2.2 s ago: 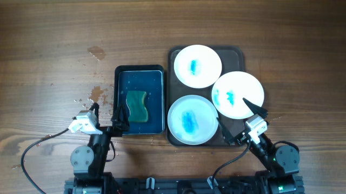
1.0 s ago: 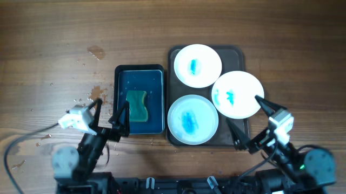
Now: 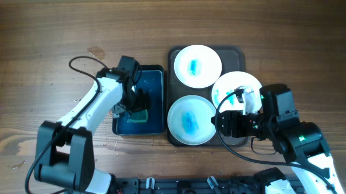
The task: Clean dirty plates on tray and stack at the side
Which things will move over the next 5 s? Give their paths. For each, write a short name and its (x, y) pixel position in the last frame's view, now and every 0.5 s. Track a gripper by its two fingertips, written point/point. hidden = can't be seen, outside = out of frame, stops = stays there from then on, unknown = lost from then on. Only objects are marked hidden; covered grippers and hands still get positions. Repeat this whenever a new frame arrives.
pale blue plate: (192, 120) (192, 120) (192, 120) (192, 120) (192, 119) (192, 116) (193, 112) (195, 110) (194, 109) (192, 108) (181, 104)
green sponge: (137, 107) (137, 109) (136, 114) (136, 112) (142, 103) (175, 109) (189, 110) (189, 109) (186, 105) (157, 104) (138, 113)
robot's left gripper: (127, 114)/(147, 108) (133, 106)/(137, 105) (137, 120)/(137, 120) (134, 120)/(140, 118) (134, 102)/(134, 102) (178, 103)/(178, 103) (180, 118)/(180, 118) (209, 117)/(209, 117) (175, 110)/(175, 110) (140, 103)/(140, 103) (109, 114)/(134, 102)
robot's right gripper: (212, 120)/(226, 119) (212, 119)/(226, 119) (215, 124)/(229, 125) (216, 130)/(232, 133) (211, 123)/(221, 125) (216, 118)/(216, 119) (216, 118)/(216, 118) (217, 118)/(217, 118) (217, 118)/(217, 118) (215, 114)/(216, 115) (204, 97)/(204, 97)

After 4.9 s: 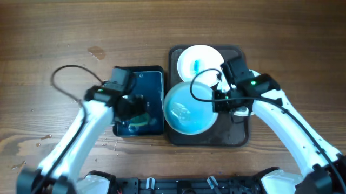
pale blue plate: (191, 108) (154, 90) (157, 78) (159, 77) (190, 65) (246, 59) (269, 88) (273, 96) stops
white plate: (243, 92) (243, 92) (243, 92) (243, 92) (243, 92) (241, 94) (237, 100) (236, 103) (229, 103) (204, 119) (204, 119)
robot's left gripper: (120, 117)/(141, 109) (97, 115)/(122, 101) (97, 115)/(122, 101) (97, 115)/(122, 101) (97, 115)/(122, 101) (97, 115)/(122, 101) (97, 115)/(122, 101) (97, 115)/(122, 101) (97, 115)/(122, 101) (106, 112)/(130, 99) (140, 116)/(141, 116)
robot's right gripper: (216, 106)/(216, 106) (176, 81)/(176, 81) (175, 77)/(175, 77) (174, 74)/(174, 74) (184, 72)/(184, 72) (329, 81)/(329, 81) (298, 105)/(298, 106) (262, 90)/(273, 96) (258, 110)/(258, 110) (229, 113)/(236, 115) (226, 104)/(234, 104)

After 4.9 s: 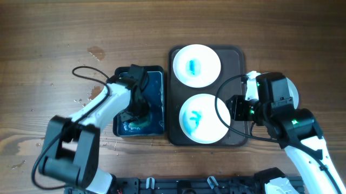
white plate: (204, 119) (204, 119) (204, 119) (204, 118) (203, 114) (201, 111) (200, 108) (200, 108) (201, 108) (196, 107) (183, 104)
green sponge: (138, 115) (138, 116) (137, 116) (140, 116) (161, 112) (181, 108) (198, 106) (201, 108) (205, 111) (198, 113) (174, 114)
robot's left gripper: (136, 118)/(142, 116) (129, 105)/(138, 101) (128, 108)/(137, 105) (134, 104)/(134, 104) (174, 92)/(174, 92) (193, 105)/(193, 105) (215, 106)/(215, 106) (182, 104)/(182, 104) (214, 105)/(214, 105) (182, 103)/(182, 103) (134, 100)/(134, 100)
robot's right gripper: (227, 103)/(235, 104) (227, 106)/(235, 107) (228, 110)/(238, 112) (225, 108)/(236, 111) (220, 111)/(221, 111) stops

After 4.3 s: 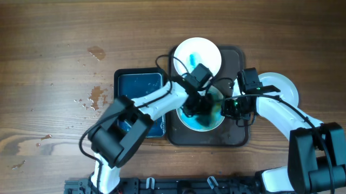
white plate: (201, 108) (189, 105) (176, 103) (163, 100) (145, 86) (144, 84) (143, 82) (153, 82) (208, 88) (263, 94) (274, 95)
green sponge: (207, 112) (183, 114) (159, 115) (136, 117) stops
robot's left gripper: (209, 114)/(209, 114) (165, 93)/(165, 93) (131, 117)/(140, 114) (81, 108)/(104, 89) stops
robot's right gripper: (223, 113)/(224, 114) (223, 113)/(224, 113) (225, 112)/(225, 112) (187, 92)/(187, 92) (163, 80)/(164, 80) (160, 80)/(160, 80) (156, 77)/(156, 77) (157, 78)/(157, 78) (299, 68)/(299, 68) (291, 100)/(299, 110) (212, 55)/(227, 55)

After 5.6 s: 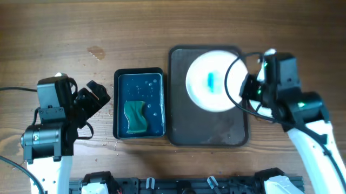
white plate: (217, 81) (203, 102) (203, 102) (203, 102) (203, 102) (203, 101) (202, 100) (201, 100) (200, 100) (199, 100) (195, 97)
green sponge: (136, 117) (136, 117) (137, 117) (139, 115) (147, 94) (205, 97) (187, 96) (192, 98) (182, 96) (164, 100) (141, 108)
robot's left gripper: (80, 108)/(103, 89) (104, 111)/(126, 99) (139, 115)/(139, 115) (136, 118)/(136, 118) (148, 89)/(148, 89) (208, 94)/(208, 94) (184, 95)/(184, 95) (221, 100)/(221, 100) (181, 93)/(181, 93) (153, 90)/(154, 90) (115, 110)/(140, 100)
robot's right gripper: (246, 83)/(247, 83) (228, 101)/(235, 102) (226, 99)/(233, 100) (229, 106)/(237, 108) (227, 98)/(232, 100) (226, 101)/(226, 101) (224, 102)/(224, 102) (225, 102)/(225, 102) (223, 103)/(223, 103) (223, 103)/(223, 103) (233, 98)/(234, 98)

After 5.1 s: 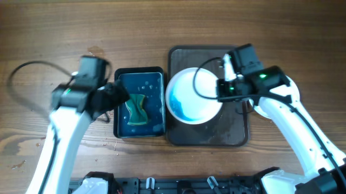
white plate: (195, 96) (146, 80) (148, 80) (147, 79) (189, 72) (254, 69) (265, 83) (274, 95) stops
robot's left gripper: (101, 110)/(126, 96) (79, 117)/(104, 98) (79, 117)/(104, 98) (79, 117)/(104, 98) (79, 117)/(104, 98) (79, 117)/(104, 99) (79, 117)/(104, 99) (79, 117)/(104, 98) (79, 117)/(104, 99) (78, 116)/(103, 98) (93, 100)/(117, 98)
robot's right gripper: (222, 93)/(222, 93) (169, 72)/(170, 72) (162, 78)/(162, 78) (162, 77)/(162, 77) (195, 64)/(195, 64) (293, 104)/(293, 104) (248, 97)/(261, 99) (238, 110)/(267, 97) (232, 107)/(259, 97) stops

